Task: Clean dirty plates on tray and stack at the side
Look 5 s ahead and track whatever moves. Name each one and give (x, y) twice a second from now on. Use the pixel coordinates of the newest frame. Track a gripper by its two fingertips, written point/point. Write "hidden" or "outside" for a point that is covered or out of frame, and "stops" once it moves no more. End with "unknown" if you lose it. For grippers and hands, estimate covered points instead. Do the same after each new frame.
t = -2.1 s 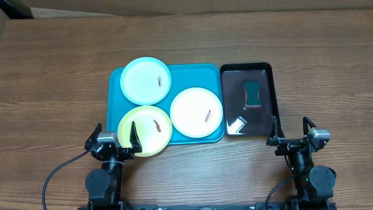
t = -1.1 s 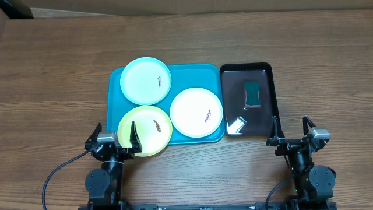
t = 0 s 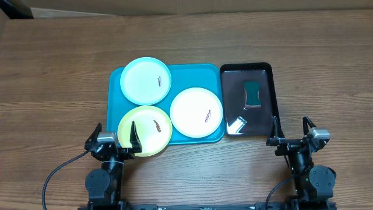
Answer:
robot's left gripper: (102, 124)/(133, 122) (103, 123)/(134, 122) (111, 125)/(143, 131) (118, 108)/(148, 105) (145, 98)/(146, 98) (158, 99)/(167, 99) (164, 108)/(170, 108) (168, 104)/(173, 104) (171, 106)/(173, 106) (170, 107)/(171, 107) (167, 106)/(168, 106)

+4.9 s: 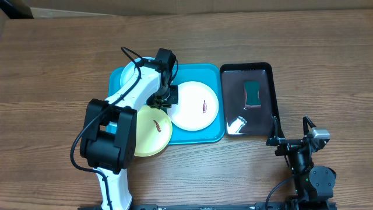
robot's right gripper: (274, 118)/(304, 117) (274, 118)/(304, 117) (274, 118)/(304, 117) (287, 114)/(318, 117) (281, 88)/(313, 97) (257, 96)/(283, 100) (257, 87)/(275, 88) (249, 93)/(267, 92) (246, 92)/(262, 91) (243, 96)/(258, 95) (246, 97)/(254, 97)

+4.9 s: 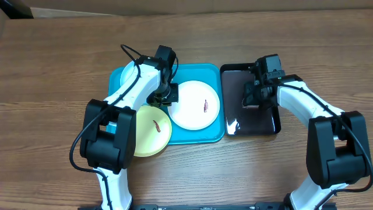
green and pink sponge: (251, 95) (252, 94) (253, 94) (252, 93) (239, 91) (226, 90) (217, 91) (212, 97) (206, 102) (200, 103) (197, 101)
robot's right gripper: (244, 97)/(256, 97) (252, 99)/(252, 99) (253, 96)/(253, 96) (253, 91)/(253, 91) (255, 85)/(255, 85) (240, 84)/(241, 84) (213, 92)/(213, 92) (216, 99)/(217, 99) (212, 102)/(213, 102) (202, 105)/(202, 105) (188, 110)/(188, 110)

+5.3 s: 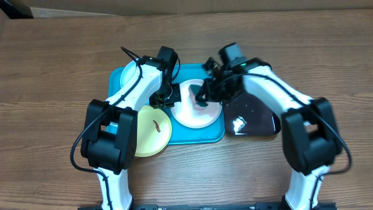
white plate: (196, 104) (196, 104) (196, 104) (196, 104) (196, 103) (196, 100) (199, 88) (211, 66) (236, 57) (242, 52) (243, 51)
green and pink sponge: (199, 96) (247, 92) (252, 102) (252, 102) (252, 103) (252, 103) (252, 103) (252, 103) (252, 103) hidden hidden
robot's left gripper: (171, 106)/(171, 106) (169, 107)/(176, 106) (169, 106)/(176, 105) (169, 106)/(176, 104) (170, 105)/(176, 105) (172, 108)/(172, 108) (169, 78)/(170, 78) (188, 67)/(188, 67) (219, 56)/(219, 56) (224, 50)/(224, 50) (224, 50)/(224, 50)
robot's right gripper: (199, 99)/(199, 99) (246, 94)/(246, 94) (242, 104)/(259, 104) (245, 87)/(264, 88) (274, 80)/(297, 86) (275, 79)/(302, 88) stops

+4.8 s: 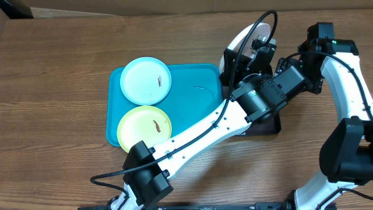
white plate: (245, 51) (241, 50) (203, 51) (113, 62) (65, 73) (79, 82) (82, 83) stops
robot's left gripper: (225, 51)/(225, 51) (218, 52)/(218, 52) (172, 54)/(172, 54) (68, 78)/(68, 78) (45, 94)/(45, 94) (58, 98)/(62, 95) (68, 83)/(82, 72) (113, 89)/(130, 83) (112, 83)/(127, 79) (117, 87)/(126, 85) (126, 90)/(126, 90)

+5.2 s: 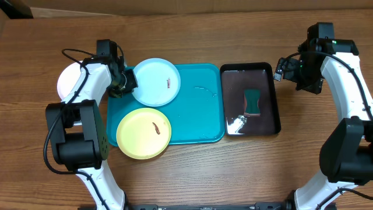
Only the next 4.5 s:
light blue plate: (155, 82) (170, 88) (185, 93) (188, 94) (188, 94) (188, 94) (188, 94) (189, 95) stops
robot's left gripper: (133, 89)/(133, 89) (155, 94)/(155, 94) (160, 97)/(166, 95) (159, 87)/(169, 85) (162, 86)/(171, 85) (163, 87)/(169, 86) (164, 91)/(165, 91) (164, 92)/(164, 92) (162, 97)/(167, 96) (167, 98)/(167, 98)
robot's right gripper: (275, 79)/(302, 88) (275, 79)/(302, 88) (264, 82)/(280, 88) (241, 101)/(261, 101) (243, 100)/(262, 100) (247, 103)/(263, 103) (252, 105)/(252, 105) (251, 105)/(253, 105) (254, 90)/(254, 90) (253, 101)/(253, 101)

